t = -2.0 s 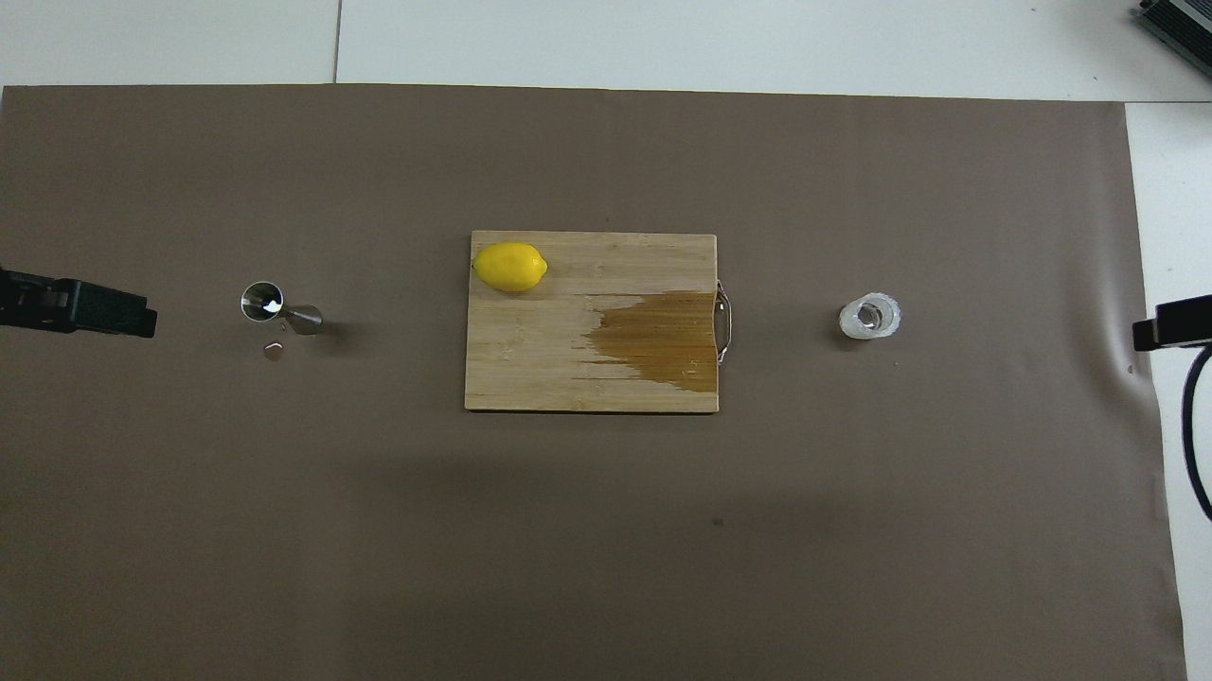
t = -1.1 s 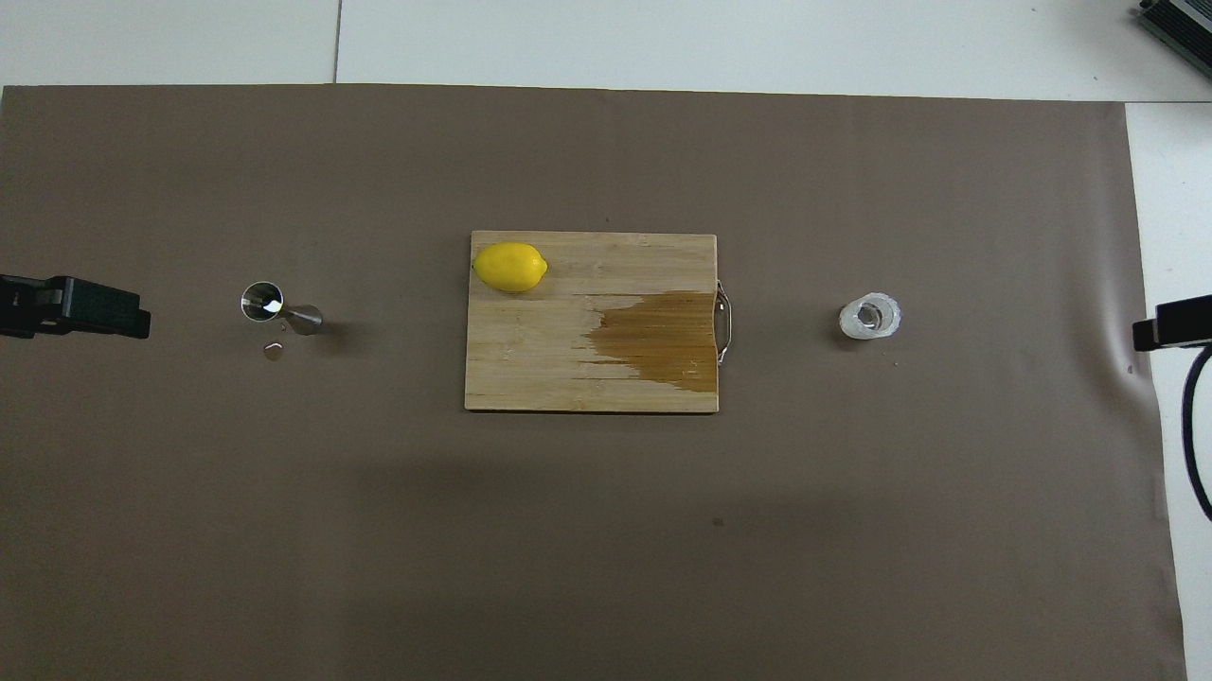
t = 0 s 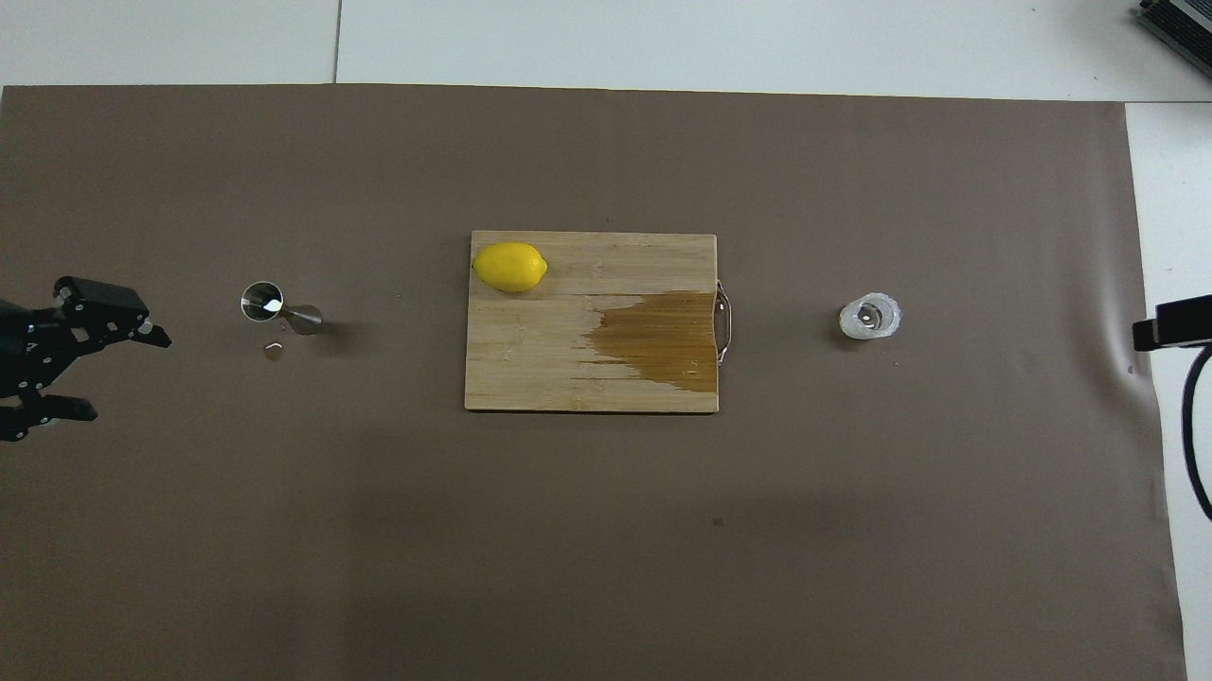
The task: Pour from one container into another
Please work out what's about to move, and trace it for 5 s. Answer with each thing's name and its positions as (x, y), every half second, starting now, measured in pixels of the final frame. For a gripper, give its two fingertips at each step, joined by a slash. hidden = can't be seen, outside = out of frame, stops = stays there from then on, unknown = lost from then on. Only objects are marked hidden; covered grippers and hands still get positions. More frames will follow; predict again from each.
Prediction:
robot's left gripper: (155, 338)/(83, 406) (166, 334)/(135, 423) (142, 300)/(147, 389) (148, 302)/(180, 374) (174, 302)/(217, 358) (227, 291)/(274, 339) (230, 288)/(278, 335) (238, 287)/(286, 334) (245, 289)/(285, 328) stops

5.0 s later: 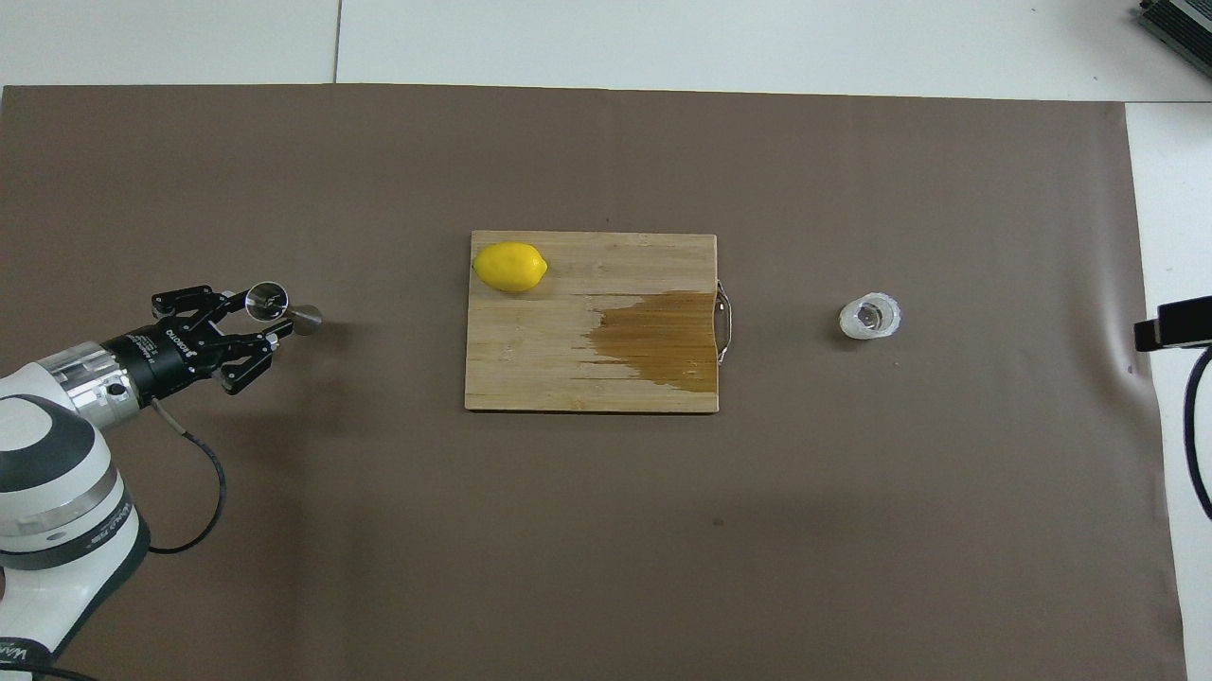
steel jigger: (282, 308) (282, 308) (280, 308) (280, 307) (280, 306) (280, 306) (287, 292) (313, 269) (387, 260) (538, 270) (567, 281)
robot's left gripper: (253, 292)/(283, 321) (246, 288)/(277, 318) (238, 282)/(272, 311) (246, 282)/(280, 311) (251, 284)/(279, 308) (251, 283)/(279, 307) (266, 254)/(294, 280) (347, 228)/(374, 259) (456, 222)/(486, 256) (533, 245)/(559, 282) (592, 263)/(616, 301)

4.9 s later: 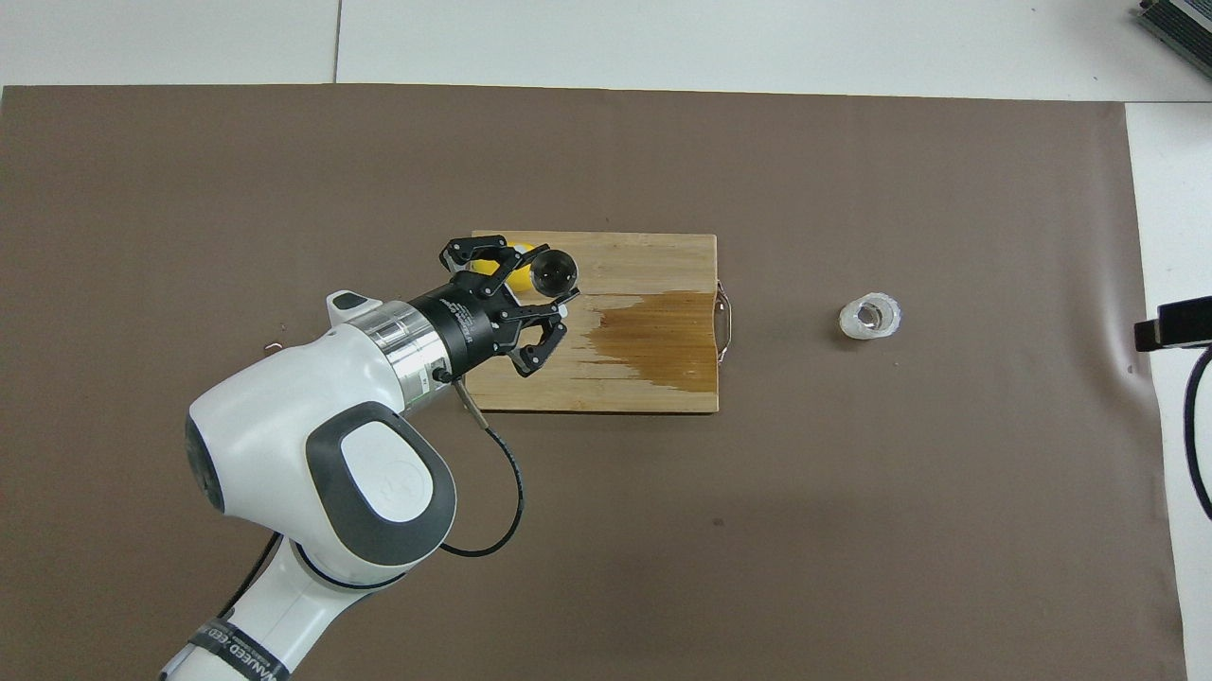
steel jigger: (555, 276) (603, 294) (643, 313) stops
robot's left gripper: (584, 260)/(607, 300) (602, 265)/(628, 298) (638, 293)/(662, 323) (641, 292)/(665, 322) (624, 276)/(667, 329) (628, 252)/(673, 317) (531, 217)/(546, 297) (438, 220)/(418, 300) (278, 224)/(216, 285) (215, 303)/(124, 317) (158, 318)/(50, 317)
robot's right gripper: outside/(1145, 339) outside/(1145, 339) outside/(1145, 339) outside/(1145, 339) outside/(1145, 339) outside/(1139, 341) outside/(1125, 371) outside/(1187, 391) (1187, 296)/(1147, 373) (1042, 281)/(1031, 350) (917, 281)/(912, 341)

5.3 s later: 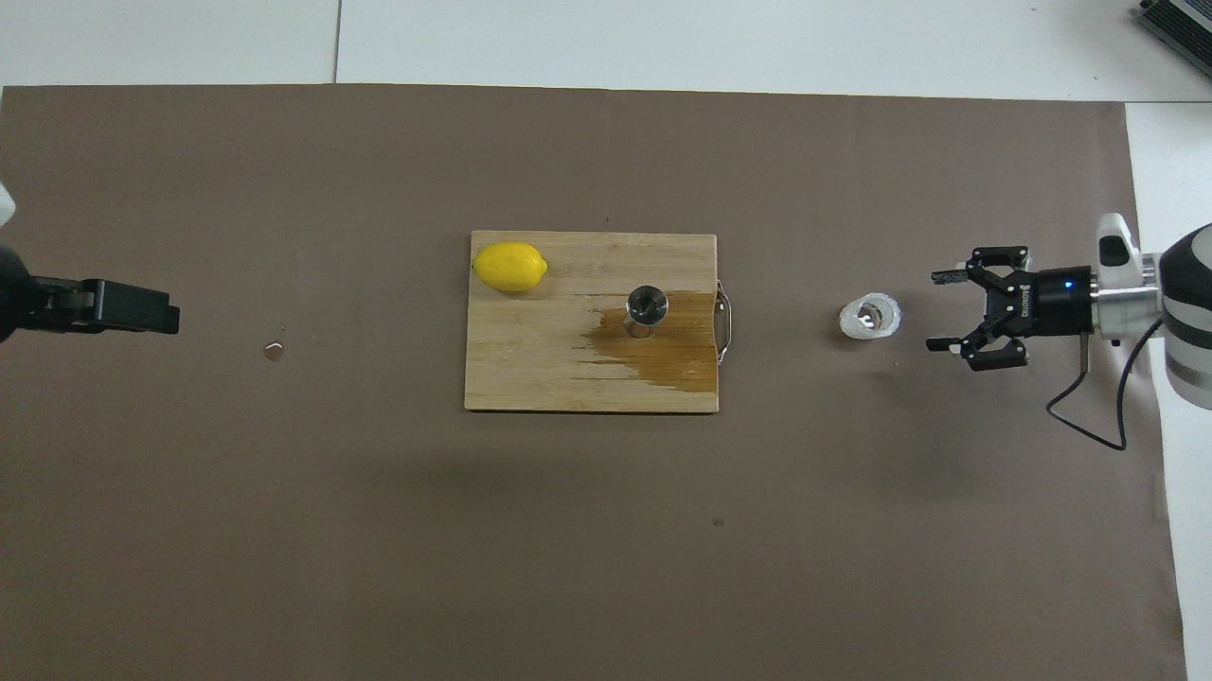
small clear glass: (869, 316) (869, 316) (867, 316) (867, 316) (864, 316) (838, 295) (803, 271) (703, 290) (696, 295) (685, 296) (672, 299)
robot's left gripper: (150, 317)/(43, 314) (139, 331)/(31, 328) (142, 346)/(34, 342) stops
robot's right gripper: (887, 276)/(881, 335) (866, 305)/(861, 362) (860, 301)/(855, 359) (854, 293)/(847, 353) (837, 302)/(834, 333) (809, 270)/(804, 301) (727, 275)/(718, 307) (695, 289)/(686, 322) (691, 284)/(682, 319) (695, 279)/(688, 315) (682, 266)/(678, 302)

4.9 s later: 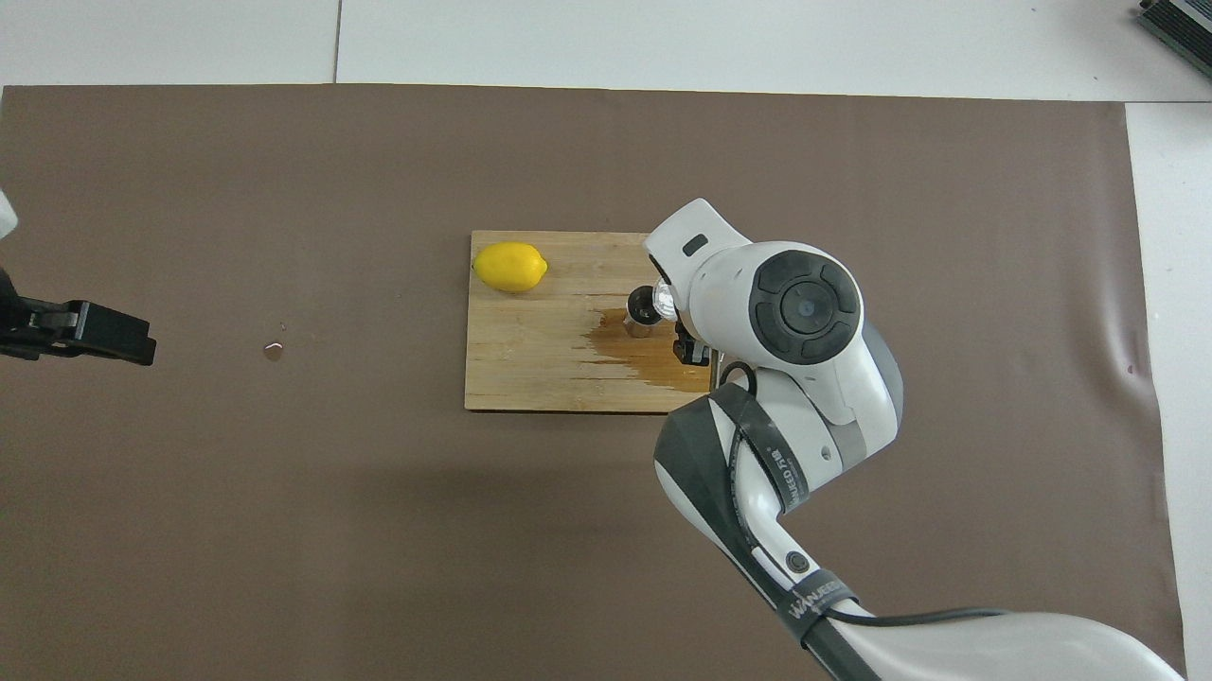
small clear glass: (672, 299) hidden hidden hidden hidden (673, 285) (679, 277) (741, 262) (858, 261) (876, 285) (859, 303)
robot's right gripper: (683, 273)/(679, 310) (677, 260)/(674, 297) (677, 261)/(676, 298) (681, 266)/(679, 302) (703, 263)/(697, 299) (688, 263)/(677, 299) (704, 251)/(689, 285) (789, 236)/(776, 268) (869, 271)/(859, 300) (836, 287)/(827, 314) (848, 288)/(832, 341)

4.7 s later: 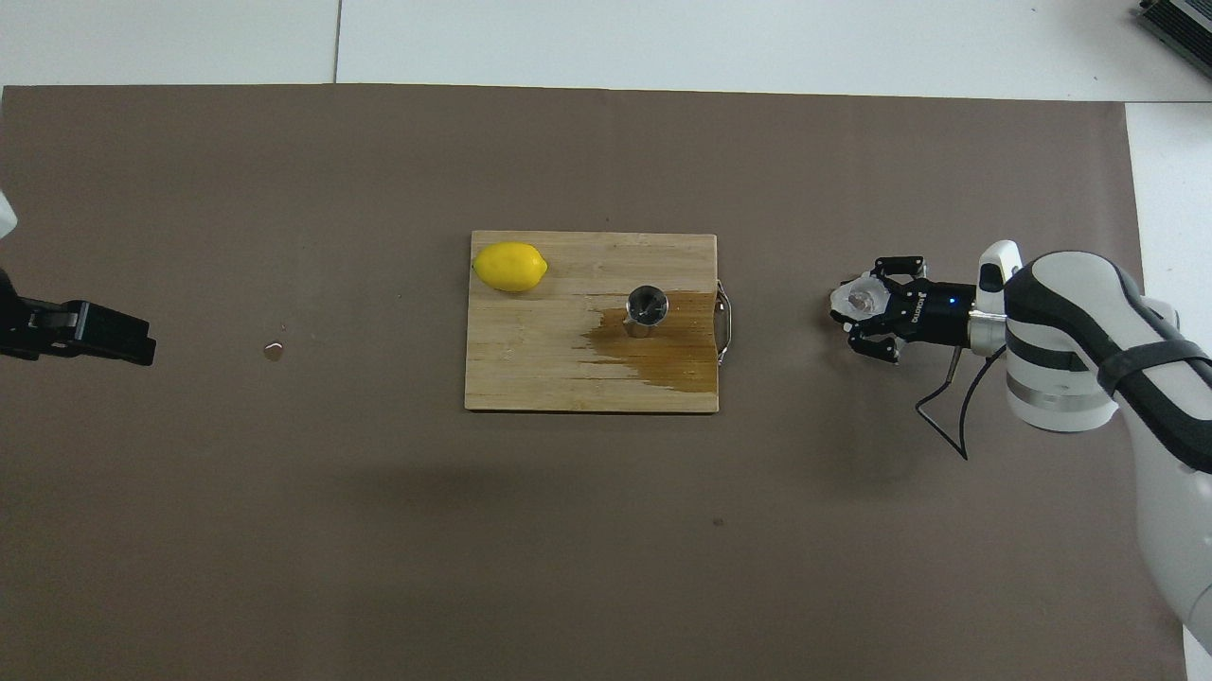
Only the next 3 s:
robot's right gripper: (834, 292)/(824, 323) (860, 283)/(845, 343) (900, 284)/(881, 349) (962, 317)/(923, 369) (1049, 353)/(972, 376) (1126, 371)/(1032, 366) (1184, 373)/(1086, 363)

